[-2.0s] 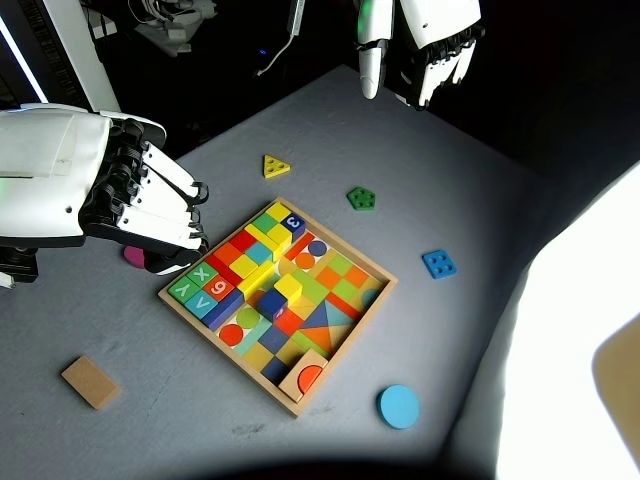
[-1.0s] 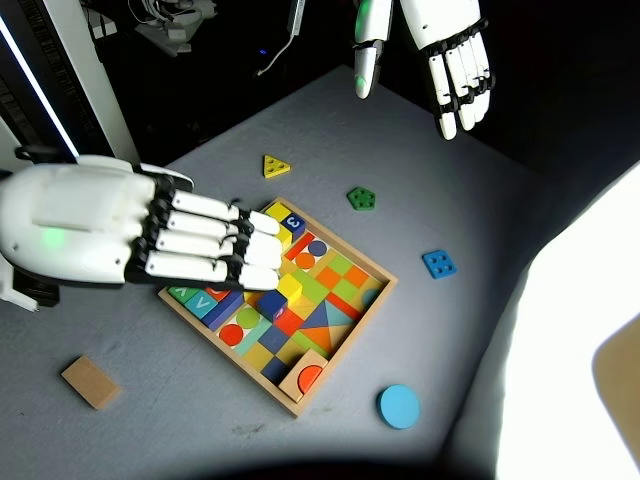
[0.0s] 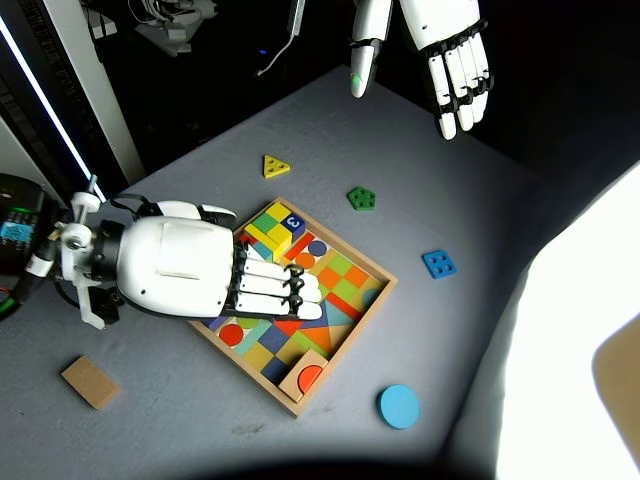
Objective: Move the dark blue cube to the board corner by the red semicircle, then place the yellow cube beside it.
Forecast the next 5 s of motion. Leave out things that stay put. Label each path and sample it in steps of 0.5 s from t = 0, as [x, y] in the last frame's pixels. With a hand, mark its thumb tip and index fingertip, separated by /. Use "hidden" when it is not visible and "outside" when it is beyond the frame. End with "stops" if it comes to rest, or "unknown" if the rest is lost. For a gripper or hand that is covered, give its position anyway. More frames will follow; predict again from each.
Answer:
left robot hand: [236, 218]/[308, 283] [236, 231]/[297, 291] [238, 233]/[293, 293] [236, 237]/[286, 297] [238, 242]/[284, 303] [238, 260]/[280, 321] [236, 283]/[275, 345] [237, 294]/[274, 357] [243, 303]/[277, 366] [245, 305]/[279, 370] [255, 298]/[294, 367]

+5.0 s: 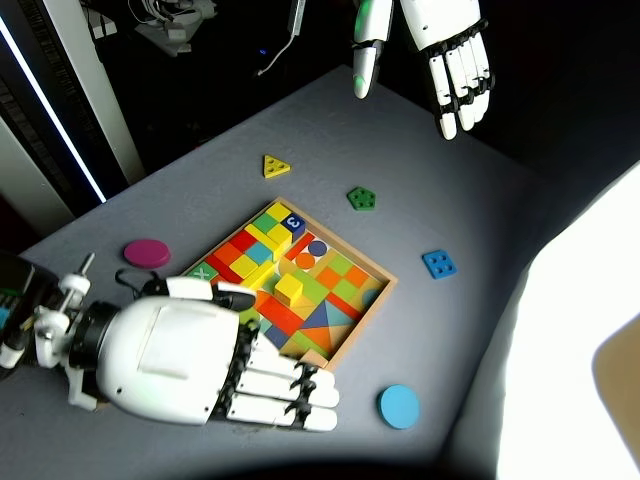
left robot hand: [255, 298]/[294, 367] [266, 219]/[312, 274] [266, 205]/[313, 256] [268, 210]/[311, 261] [264, 221]/[305, 271] [263, 222]/[304, 272] [270, 248]/[308, 303] [273, 260]/[309, 318] [273, 267]/[310, 326] [274, 274]/[310, 334] [271, 282]/[306, 343]

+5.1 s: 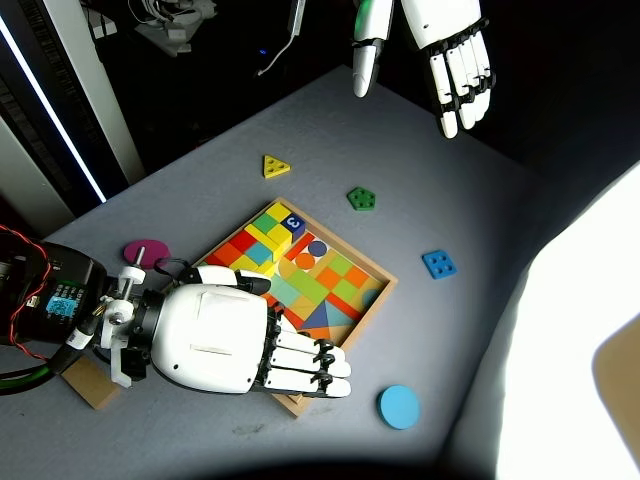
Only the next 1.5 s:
left robot hand: [270, 284]/[305, 345] [271, 288]/[305, 348] [259, 276]/[295, 347] [247, 264]/[285, 345]

